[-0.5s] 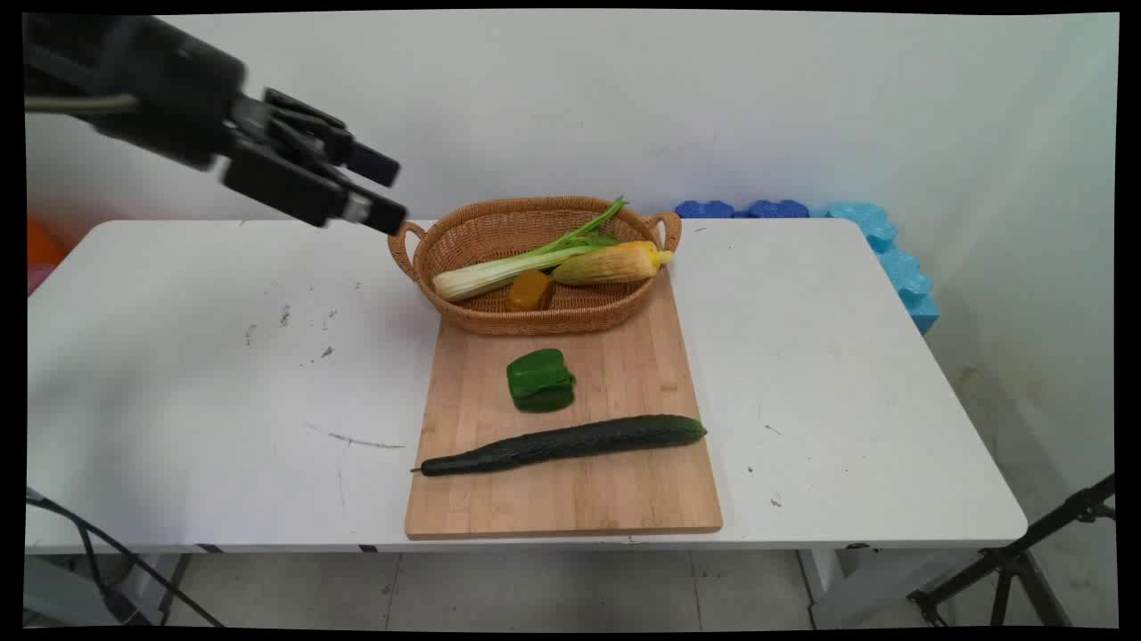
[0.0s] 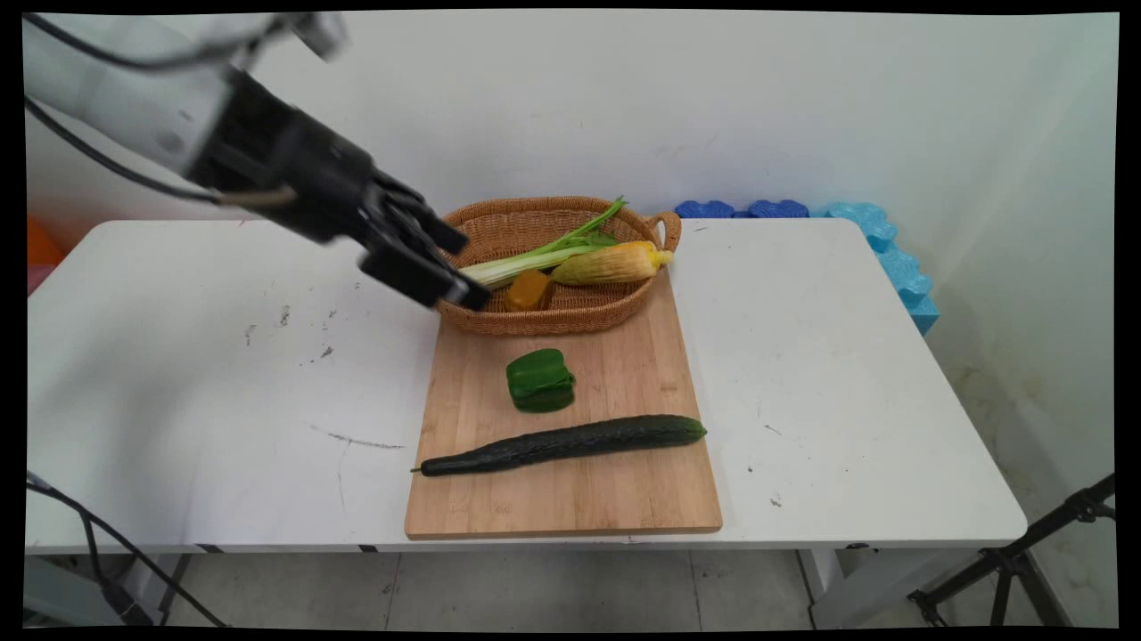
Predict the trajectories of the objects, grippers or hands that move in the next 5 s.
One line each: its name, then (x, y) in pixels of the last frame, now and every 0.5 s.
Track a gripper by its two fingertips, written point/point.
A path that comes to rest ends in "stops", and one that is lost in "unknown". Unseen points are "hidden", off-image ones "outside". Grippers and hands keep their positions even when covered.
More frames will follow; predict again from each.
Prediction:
long dark green cucumber: (563, 442) (563, 442) (563, 442) (563, 442) (563, 442) (570, 444) (575, 423) (560, 365) (530, 292) (501, 249) (499, 246)
black robot gripper: (487, 301)/(463, 246) (522, 368)/(501, 318) (557, 434)/(539, 391) (577, 469)/(561, 427) (581, 473)/(565, 421) (584, 465)/(572, 431) (587, 438)/(578, 414) (572, 379)/(563, 356) (544, 297)/(535, 278) (522, 252)/(513, 234) (521, 249)/(512, 231)

